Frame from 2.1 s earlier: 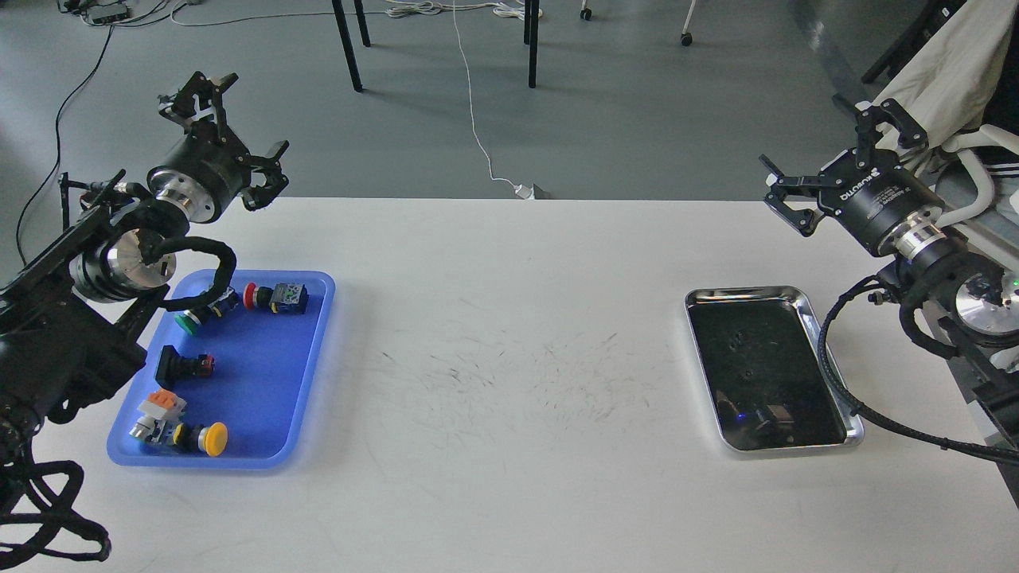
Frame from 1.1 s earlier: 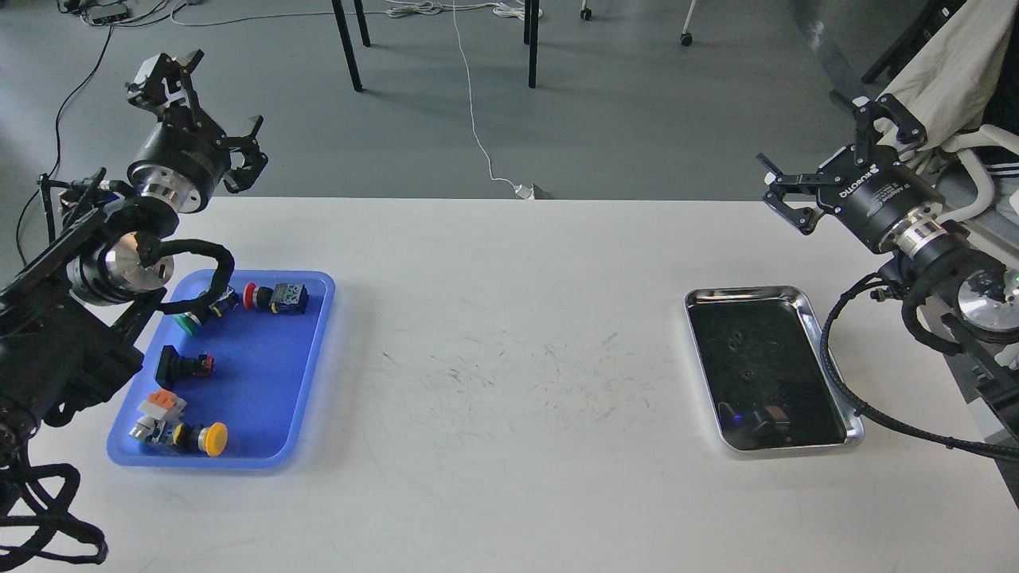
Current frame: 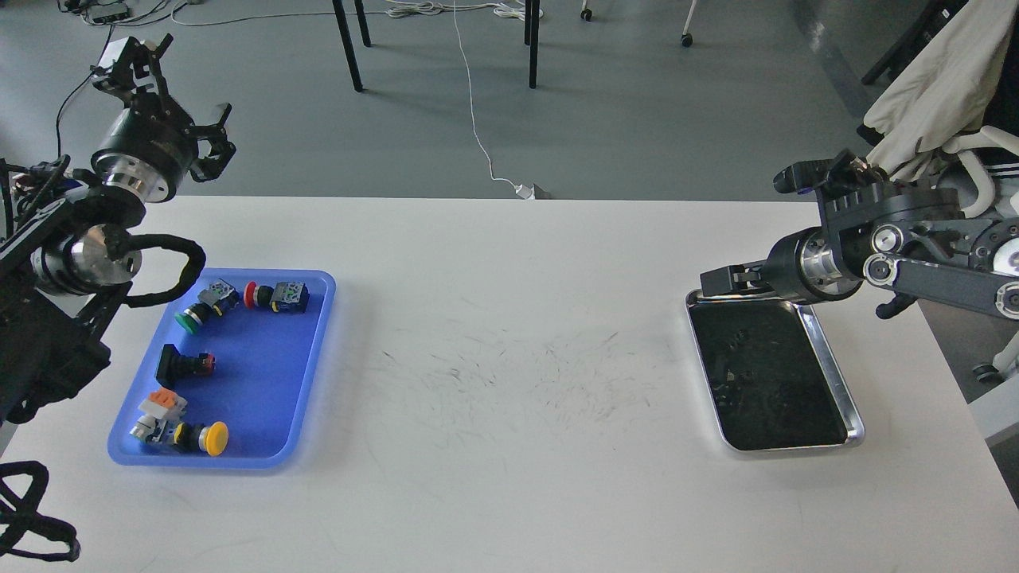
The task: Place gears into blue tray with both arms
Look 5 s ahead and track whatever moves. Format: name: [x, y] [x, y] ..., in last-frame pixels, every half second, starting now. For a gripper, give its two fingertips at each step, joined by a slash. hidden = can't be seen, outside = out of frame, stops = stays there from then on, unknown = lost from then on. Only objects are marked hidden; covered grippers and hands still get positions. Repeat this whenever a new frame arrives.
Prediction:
small black gear: [734, 341] [734, 341] [734, 341] [729, 337] [657, 298] [418, 274] [419, 329] [432, 364] [419, 382] [380, 384] [384, 384]
robot's left gripper: [162, 42]/[220, 104] [155, 41]/[214, 103] [152, 39]/[211, 101] [142, 37]/[202, 100] [135, 36]/[195, 99] stops
robot's right gripper: [707, 282]/[770, 276] [722, 315]/[782, 312] [723, 334]/[766, 331] [736, 332]/[737, 332] [654, 297]/[655, 297] [411, 276]/[412, 276] [424, 324]/[424, 324] [431, 361]/[439, 366] [431, 366]/[448, 375] [423, 348]/[471, 376] [387, 178]/[431, 226]

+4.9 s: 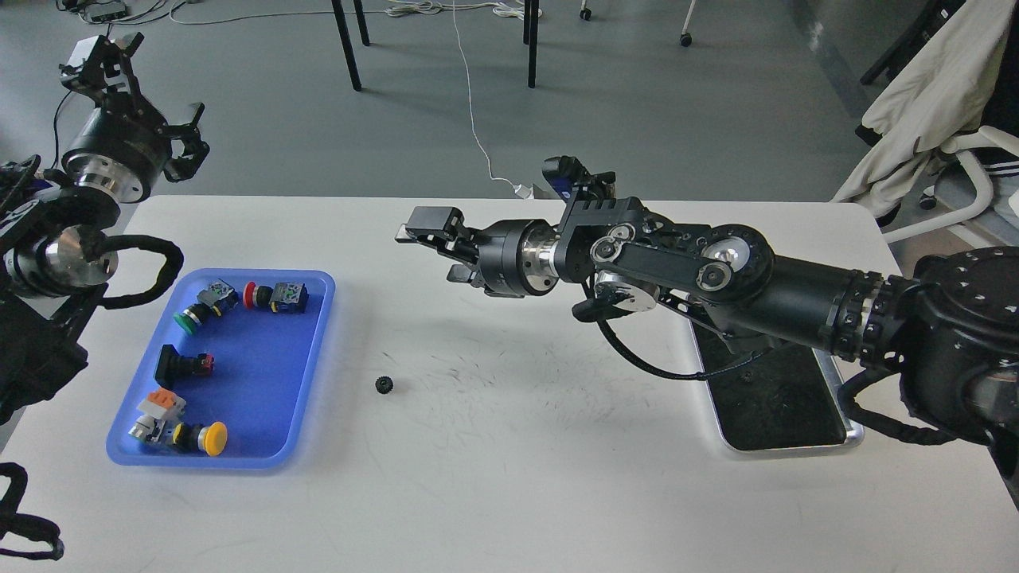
small black gear: [384, 384] [384, 384] hidden hidden hidden [384, 384] [386, 385] [300, 325] [266, 337] [255, 345] [253, 345]
robot's left gripper: [132, 40]/[192, 102] [135, 39]/[194, 102] [266, 54]/[279, 120] [457, 353]/[415, 334] [424, 382]/[384, 345] [399, 393]/[371, 366] [391, 387]/[386, 382] [303, 307]/[298, 304] [265, 336]/[258, 334] [271, 341]/[227, 330] [274, 178]/[225, 186]
robot's right gripper: [399, 225]/[446, 265] [616, 37]/[609, 112] [833, 114]/[769, 173] [866, 136]/[796, 191] [855, 148]/[787, 203] [850, 142]/[781, 199] [841, 142]/[773, 200] [843, 142]/[776, 200] [843, 143]/[776, 201] [847, 141]/[780, 199] [862, 129]/[793, 189]

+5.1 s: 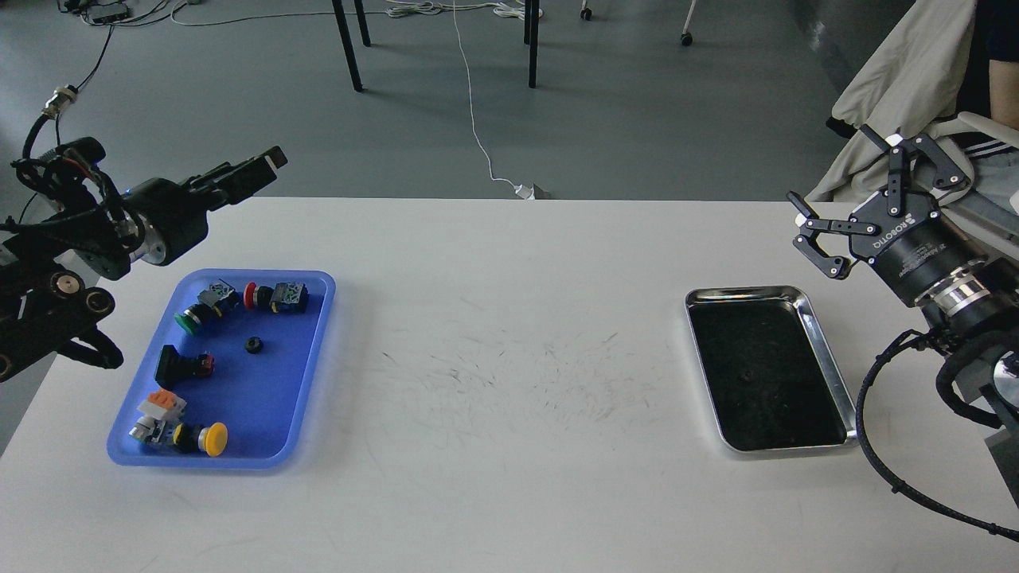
small black gear: [745, 377] [745, 377] [745, 377] [745, 377] [745, 377] hidden [736, 377] [688, 286] [517, 310] [443, 325] [444, 344]
robot's left gripper: [278, 137]/[238, 160] [279, 15]/[308, 87] [275, 19]/[310, 91] [269, 19]/[304, 91] [267, 19]/[302, 90] [267, 19]/[302, 90] [267, 16]/[302, 87] [269, 14]/[304, 85] [268, 11]/[303, 84] [263, 10]/[297, 82] [250, 4]/[286, 77]
robot's right gripper: [866, 127]/[797, 188] [913, 51]/[848, 133] [749, 306]/[808, 318] [765, 352]/[827, 353] [721, 373]/[776, 371] [729, 380]/[745, 379] [735, 379]/[736, 379] [696, 283]/[697, 283] [513, 314]/[514, 314] [449, 324]/[450, 324] [444, 341]/[447, 342]

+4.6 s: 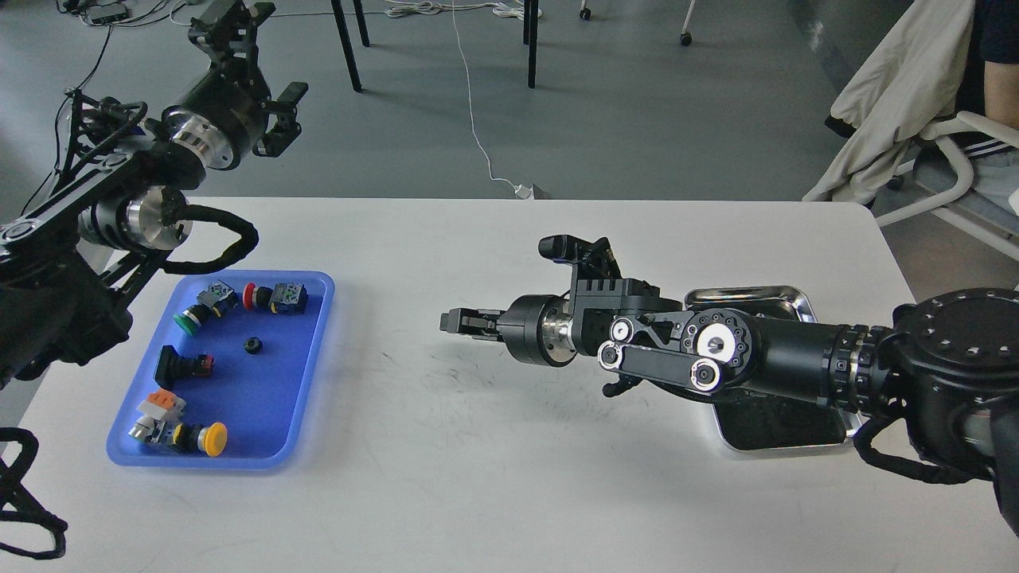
small black gear: [447, 325] [444, 347] [440, 369] [437, 386] [433, 388] [433, 388] [433, 388] hidden [433, 388] [433, 388] [394, 346]
robot's left gripper: [262, 10]/[297, 82] [252, 4]/[288, 77] [260, 5]/[296, 78] [258, 7]/[293, 80] [263, 10]/[298, 82] outside/[278, 74] [346, 105]/[330, 160] [473, 345]/[429, 311] [468, 397]/[430, 353] [457, 402]/[426, 370] [439, 391]/[436, 388]
robot's right gripper: [451, 323]/[453, 324] [442, 344]/[445, 344] [443, 379]/[453, 381] [437, 378]/[462, 383] [428, 356]/[476, 365] [449, 150]/[484, 195] [890, 28]/[821, 96] [917, 173]/[838, 216] [902, 190]/[826, 232] [903, 185]/[827, 228] [908, 182]/[831, 225]

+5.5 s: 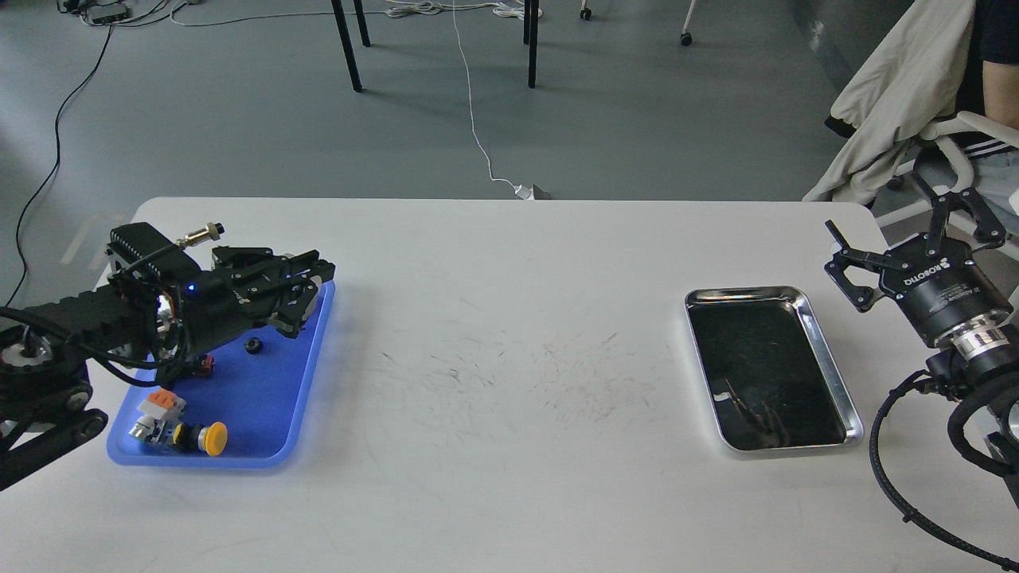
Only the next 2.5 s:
small black gear: [325, 271] [276, 341] [257, 372] stops
robot's left gripper: [338, 269]/[334, 266] [257, 357]/[250, 354] [273, 375]/[222, 355] [293, 153]/[249, 169] [292, 76]/[323, 138] [239, 81]/[284, 140]
robot's right gripper: [912, 176]/[834, 220] [912, 174]/[834, 219] [908, 176]/[830, 221] [907, 150]/[827, 197] [878, 125]/[801, 173] [808, 113]/[746, 173]

